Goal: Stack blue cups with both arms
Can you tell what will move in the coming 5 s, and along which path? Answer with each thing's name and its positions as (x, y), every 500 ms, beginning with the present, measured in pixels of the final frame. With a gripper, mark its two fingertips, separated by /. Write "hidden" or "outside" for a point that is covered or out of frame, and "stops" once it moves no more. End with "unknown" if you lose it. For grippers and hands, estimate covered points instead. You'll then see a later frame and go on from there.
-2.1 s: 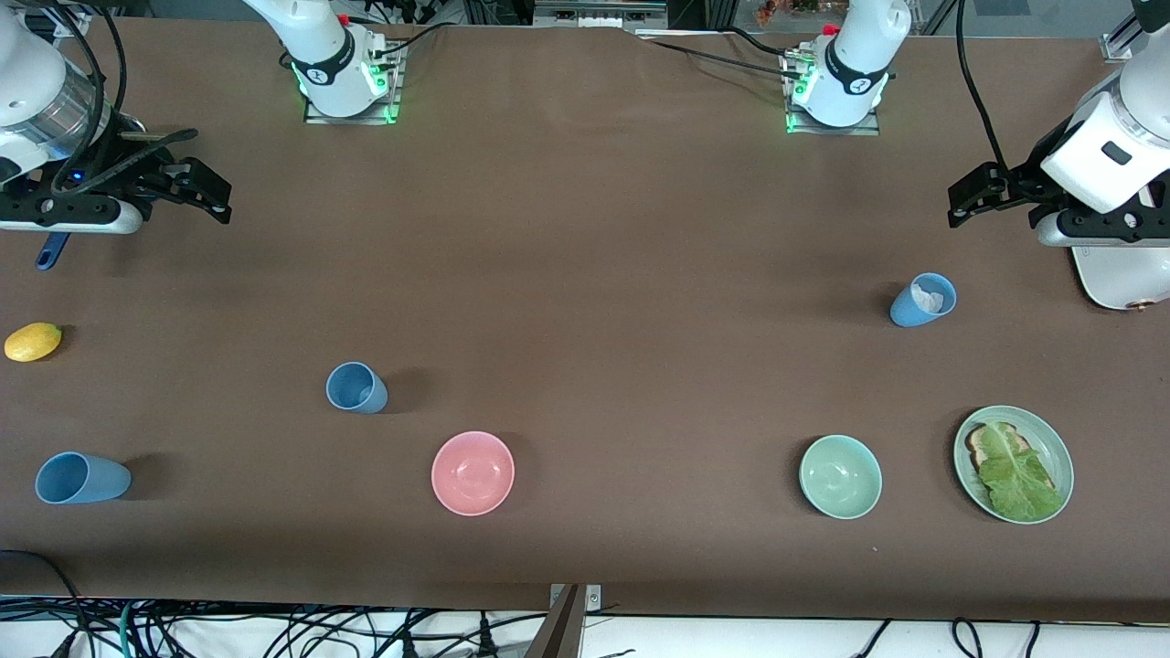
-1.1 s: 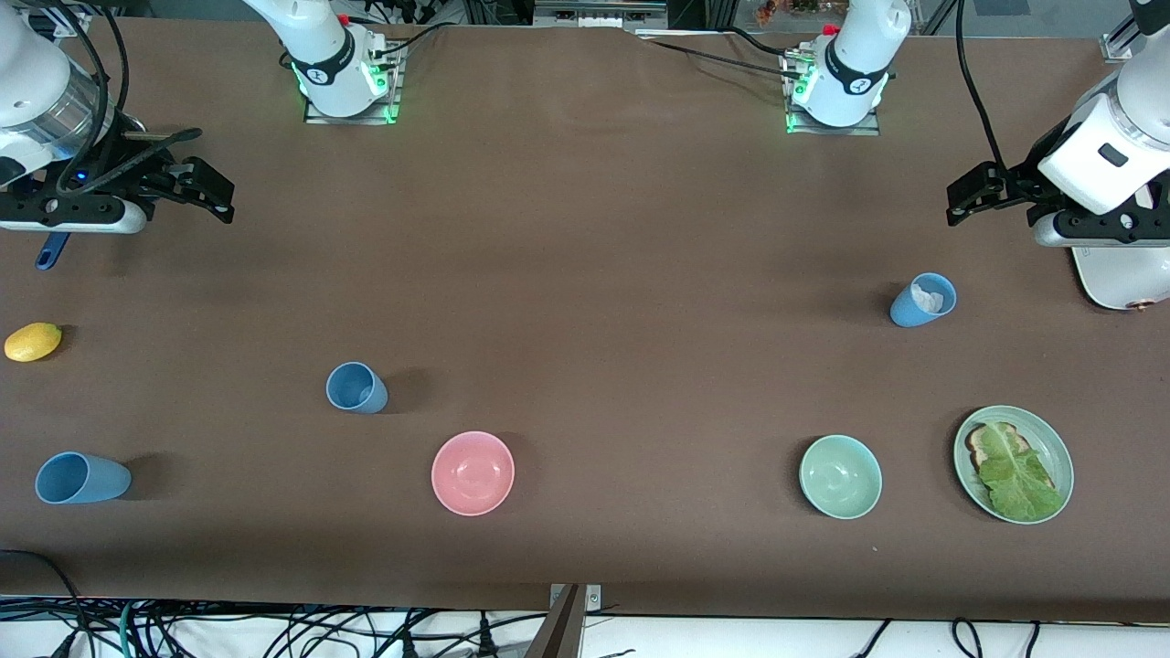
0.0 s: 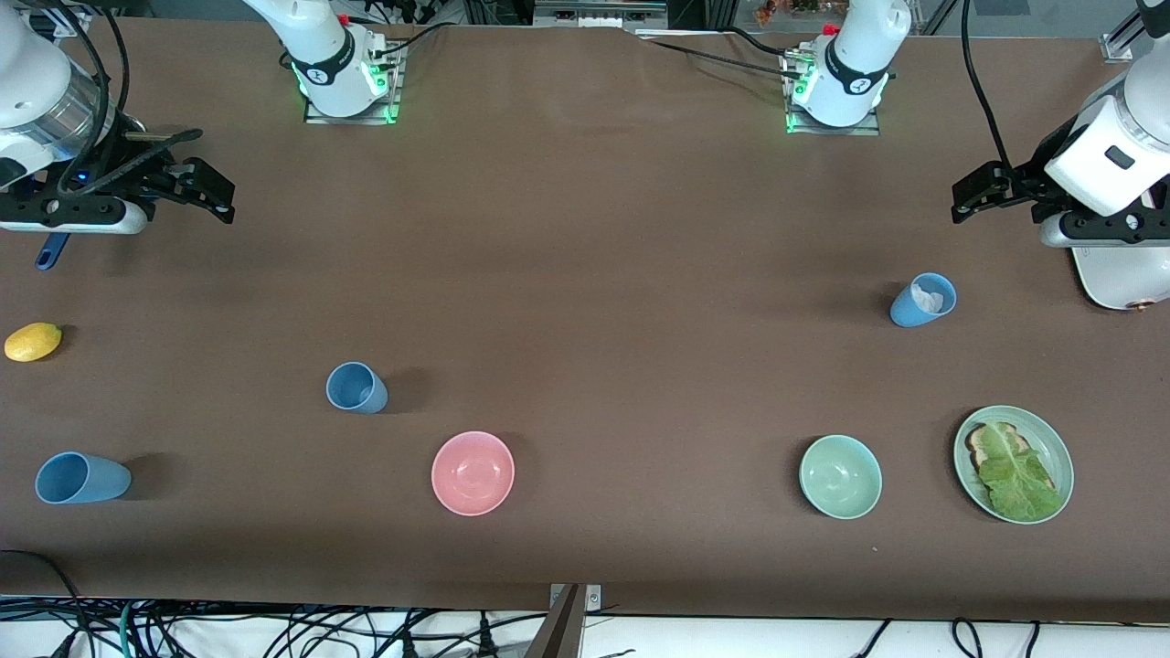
blue cup with white paper inside: (923, 300) (923, 300) (923, 300) (923, 300) (923, 300) (923, 300) (922, 300) (920, 300) (891, 301) (766, 287) (671, 287)
robot's left gripper: (957, 215)/(1030, 215) (953, 223)/(1025, 222) (1000, 244)/(1068, 244) (991, 293)/(1053, 297) (944, 301)/(995, 308) (925, 295)/(971, 303) (937, 298)/(948, 300) (941, 299)/(944, 300) (916, 302)/(919, 303) (788, 284)/(791, 285) (651, 269)/(654, 269)
robot's right gripper: (155, 216)/(227, 218) (155, 216)/(228, 218) (156, 216)/(228, 218) (156, 216)/(229, 219) (159, 217)/(230, 220) (159, 218)/(231, 220) (159, 218)/(231, 220) (161, 219)/(232, 221) (161, 219)/(233, 221) (170, 228)/(240, 230) (177, 239)/(246, 241)

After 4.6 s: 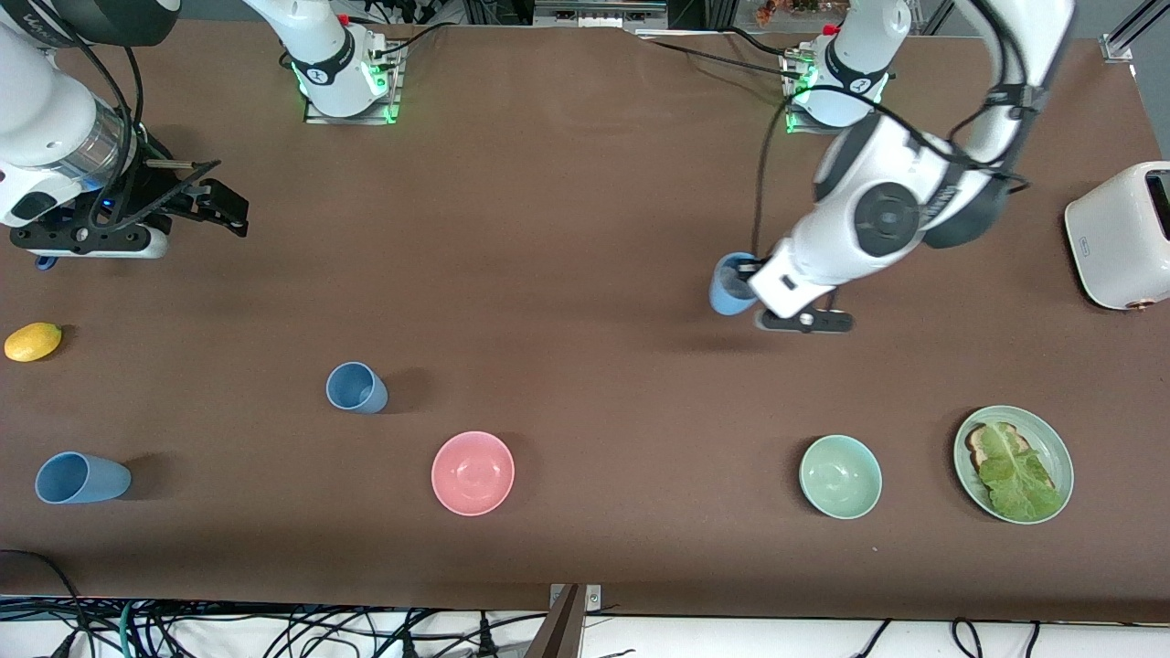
blue cup with white paper inside: (737, 283) (653, 288) (615, 288) stops
robot's left gripper: (756, 280)/(760, 280) (641, 277)/(644, 277) (633, 283)/(636, 282) (624, 282)/(642, 281) (610, 281)/(660, 278) (634, 254)/(690, 251) (717, 260)/(782, 260) (807, 268)/(875, 268) (880, 261)/(953, 270) (948, 264)/(1020, 273) (948, 255)/(1019, 264)
robot's right gripper: (171, 229)/(241, 231) (180, 244)/(249, 246) (189, 262)/(256, 263) (216, 321)/(279, 320) (237, 387)/(297, 385) (275, 408)/(330, 407) (291, 400)/(343, 398) (298, 385)/(349, 383) (303, 380)/(347, 379) (315, 381)/(339, 380) (327, 381)/(333, 381)

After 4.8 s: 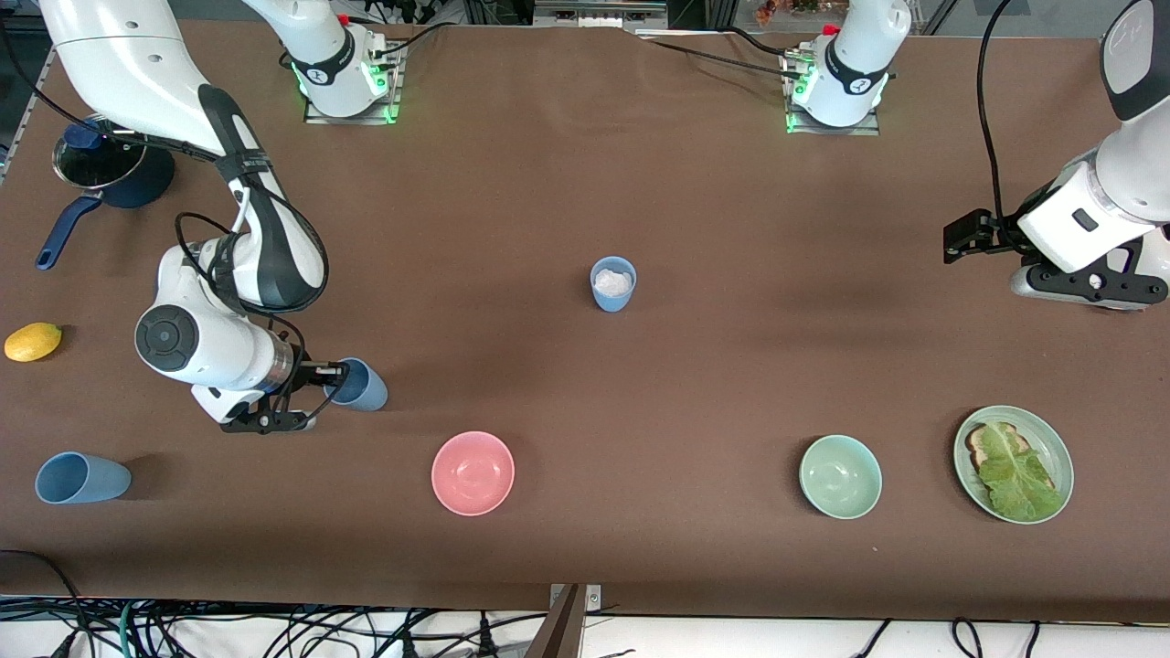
empty blue cup: (356, 384) (359, 380) (362, 355) (429, 315) (538, 275) (599, 264) (623, 267) stops
robot's right gripper: (322, 381)/(333, 381) (330, 381)/(333, 381) (328, 356)/(331, 356) (390, 316)/(393, 316) (515, 261)/(519, 261) (586, 252)/(589, 252) (600, 253)/(603, 254) (598, 260)/(601, 261) stops

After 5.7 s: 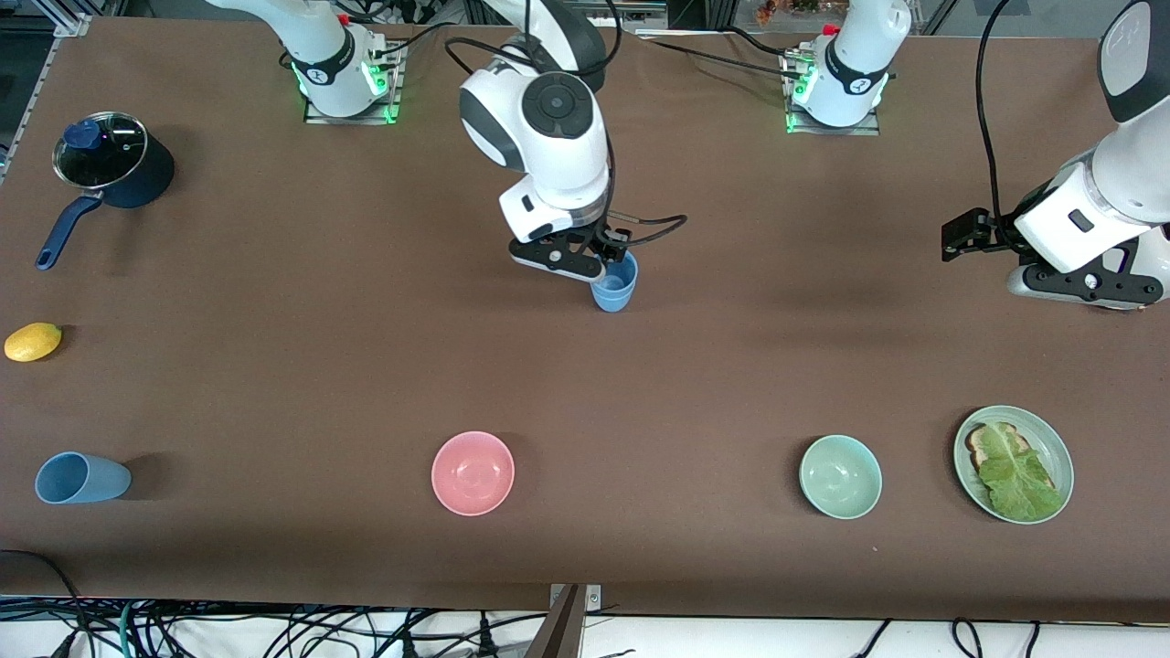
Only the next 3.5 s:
robot's left gripper: (947, 253)/(1018, 262) (948, 253)/(1019, 262) (961, 254)/(1033, 262) (965, 249)/(1039, 257) (968, 233)/(1043, 240) stops
robot's right gripper: (567, 253)/(603, 263) (422, 260)/(485, 273) (240, 236)/(308, 241) (147, 202)/(218, 203) (131, 181)/(204, 182) stops

